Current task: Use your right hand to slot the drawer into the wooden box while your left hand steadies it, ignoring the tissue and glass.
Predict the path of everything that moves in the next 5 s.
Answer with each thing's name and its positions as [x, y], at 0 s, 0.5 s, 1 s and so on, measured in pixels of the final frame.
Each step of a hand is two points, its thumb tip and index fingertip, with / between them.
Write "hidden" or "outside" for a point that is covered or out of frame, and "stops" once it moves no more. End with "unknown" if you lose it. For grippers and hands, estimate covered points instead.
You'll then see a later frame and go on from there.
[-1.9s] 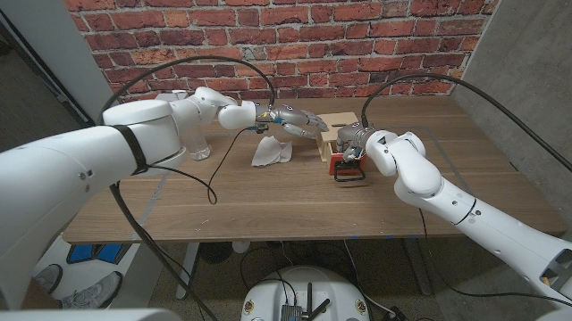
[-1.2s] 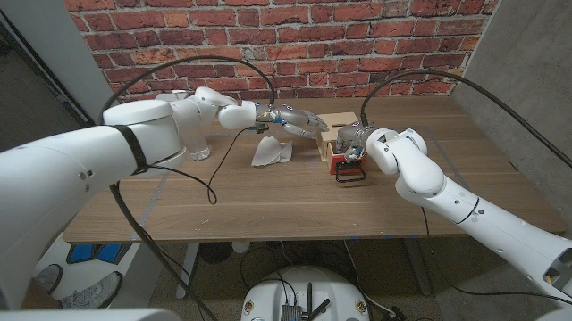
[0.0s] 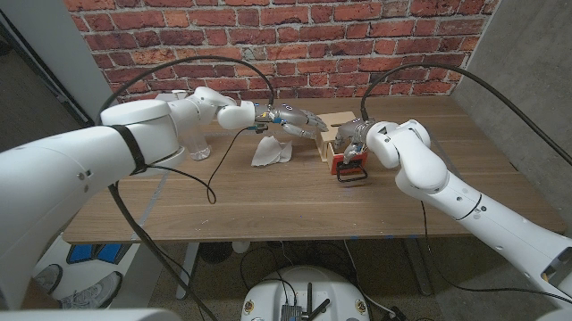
right robot hand: [346, 160]/[335, 144] [345, 160]/[336, 140] [345, 159]/[337, 136] [346, 160]/[336, 127] [347, 160]/[339, 122] [350, 160]/[342, 121] stops

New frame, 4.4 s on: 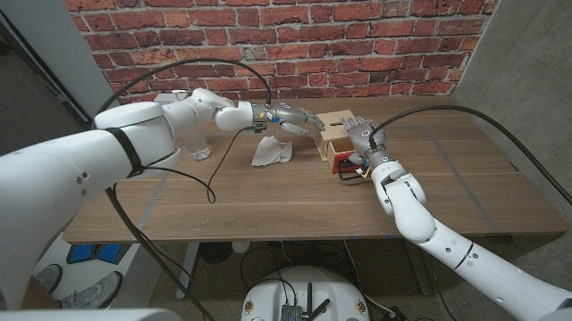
red-fronted drawer with black handle: [345, 150] [344, 148] [344, 146] [343, 145] [342, 143] [340, 141] [339, 139] stops
right robot hand: [349, 159]/[342, 119] [349, 156]/[342, 117] [349, 154]/[342, 115] [348, 152]/[341, 113] [347, 149]/[340, 112] [345, 147]/[338, 110] [344, 145]/[337, 109] [344, 143]/[337, 107] stops

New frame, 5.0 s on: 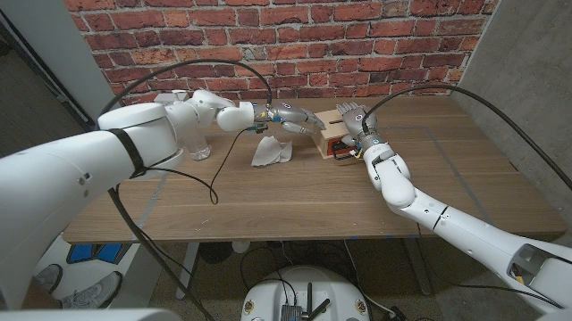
left robot hand: [316, 134]/[325, 129] [316, 133]/[325, 128] [316, 133]/[325, 128] [314, 131]/[325, 128] [314, 129]/[326, 126] [312, 125]/[324, 121] [307, 120]/[318, 113] [302, 116]/[310, 107] [297, 112]/[303, 102] [286, 109]/[291, 98] [275, 107]/[279, 95]
right robot hand: [342, 140]/[337, 105] [342, 140]/[338, 105] [344, 140]/[340, 105] [347, 141]/[343, 106] [349, 141]/[346, 107] [351, 139]/[350, 105] [351, 134]/[355, 101] [353, 129]/[362, 98] [355, 125]/[369, 97] [357, 120]/[374, 97] [360, 116]/[378, 98]

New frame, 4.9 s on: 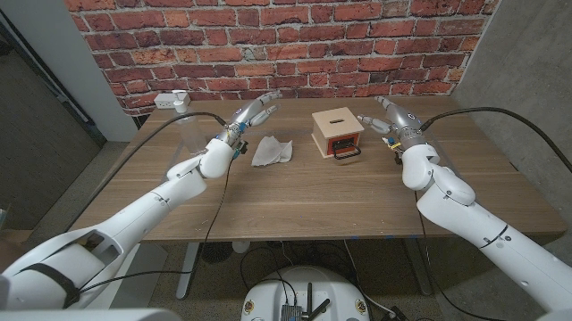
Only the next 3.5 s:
left robot hand: [277, 107]/[282, 95] [267, 107]/[270, 95] [258, 108]/[259, 96] [249, 109]/[249, 98] [245, 114]/[245, 102] [241, 119]/[241, 106] [240, 122]/[238, 109] [239, 124]/[236, 111]
right robot hand: [358, 117]/[377, 98] [364, 114]/[379, 99] [371, 110]/[381, 101] [377, 108]/[384, 101] [383, 107]/[392, 100] [389, 107]/[401, 98] [388, 110]/[402, 100] [387, 113]/[401, 102]

